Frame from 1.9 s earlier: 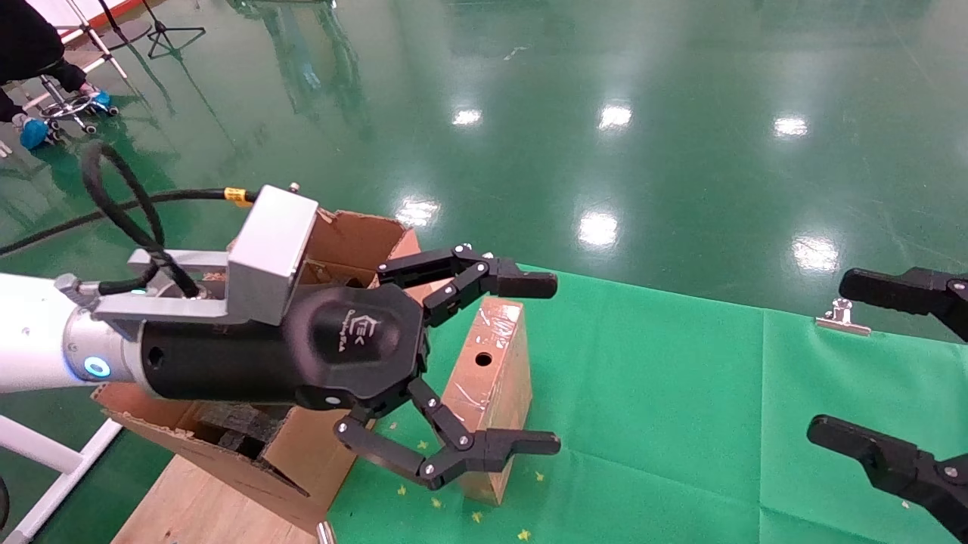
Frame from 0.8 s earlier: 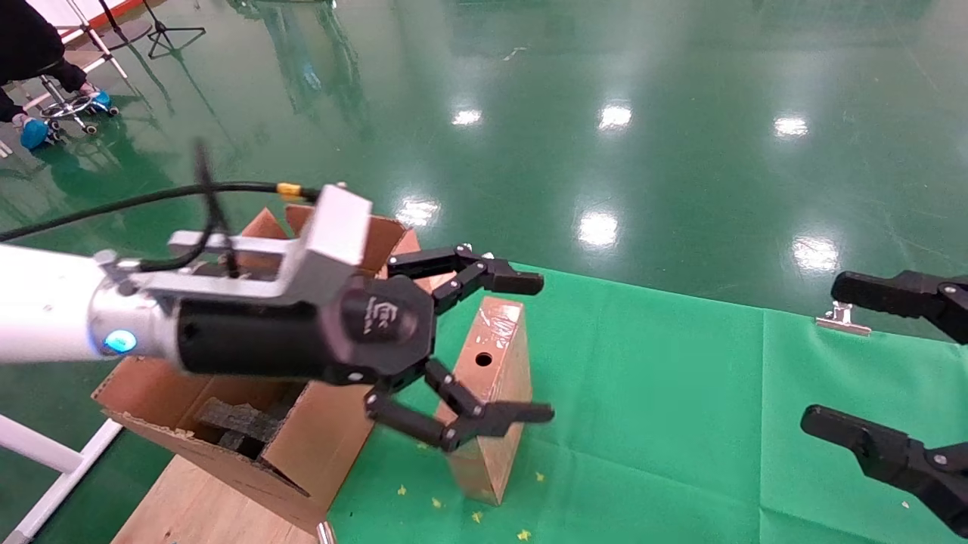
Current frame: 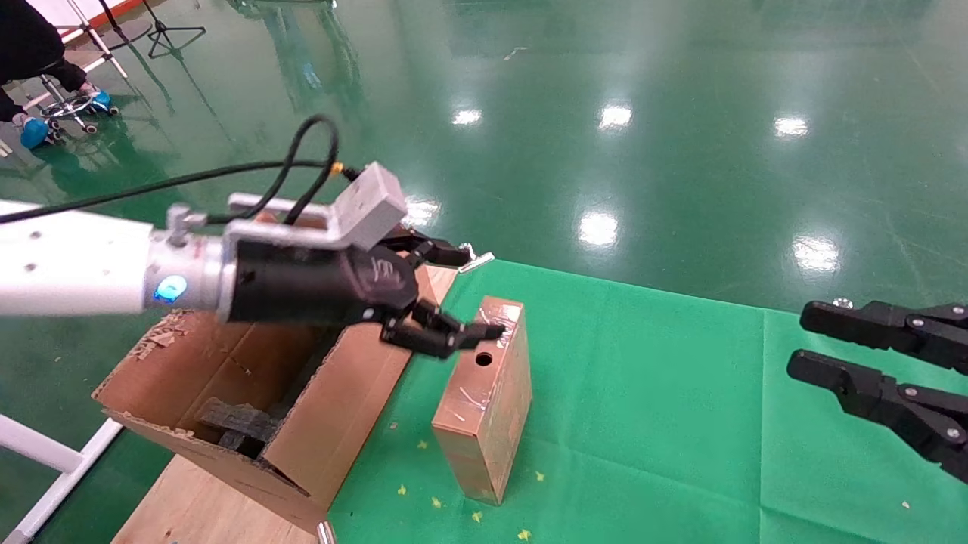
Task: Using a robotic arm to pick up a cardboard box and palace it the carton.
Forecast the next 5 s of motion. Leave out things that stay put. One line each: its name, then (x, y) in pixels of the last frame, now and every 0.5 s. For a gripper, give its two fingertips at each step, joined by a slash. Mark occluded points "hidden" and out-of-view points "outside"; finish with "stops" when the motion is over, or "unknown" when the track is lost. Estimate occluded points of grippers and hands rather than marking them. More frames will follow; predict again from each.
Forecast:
small taped cardboard box: (486, 399) (486, 399) (486, 399) (486, 399) (486, 399) (489, 403) (434, 343) (337, 241) (228, 206) (202, 291) (215, 330)
robot's left gripper: (510, 338)/(489, 273) (523, 319)/(482, 279) (539, 366)/(492, 328) (533, 396)/(486, 356) (533, 395)/(488, 357) (531, 391)/(496, 362) (522, 360)/(505, 345) (459, 171)/(444, 160) (265, 185)/(251, 175) (218, 267)/(205, 259) (219, 315)/(206, 309)
robot's right gripper: (958, 412)/outside (956, 387)/(959, 372) (956, 383)/(958, 375) (956, 382)/(958, 375) (956, 391)/(961, 368) (963, 425)/outside outside outside stops

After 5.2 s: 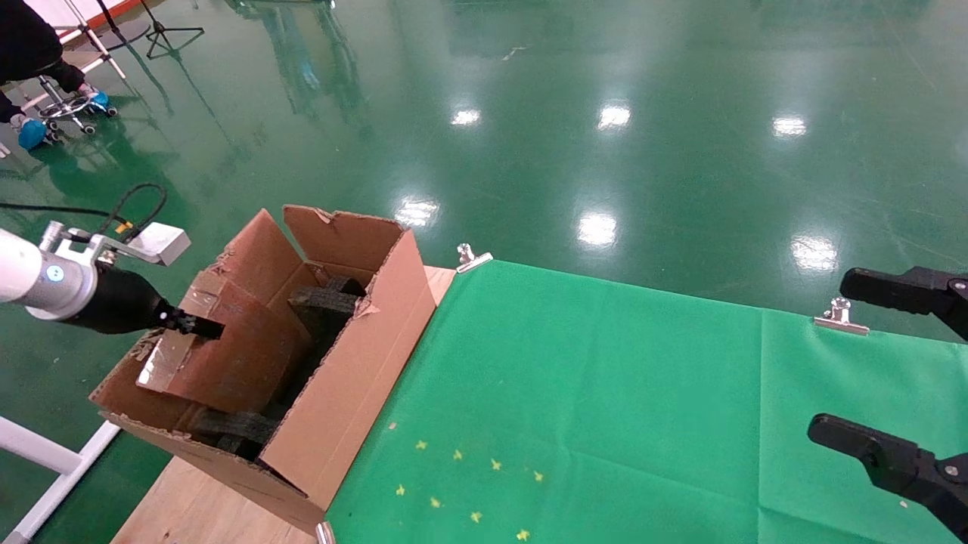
small taped cardboard box: (221, 345) (228, 360) (292, 393) (292, 393) (292, 393) (292, 393) (292, 393) (292, 393) (292, 393) hidden hidden
robot's left gripper: (220, 332)/(208, 326) (221, 345)/(206, 339) (229, 326)/(202, 314) (248, 244)/(211, 225) (263, 237)/(224, 214) (350, 243)/(320, 211) (440, 271)/(419, 222) (513, 332)/(501, 252) (551, 431)/(551, 299) (553, 444)/(555, 305) (552, 435)/(552, 301)

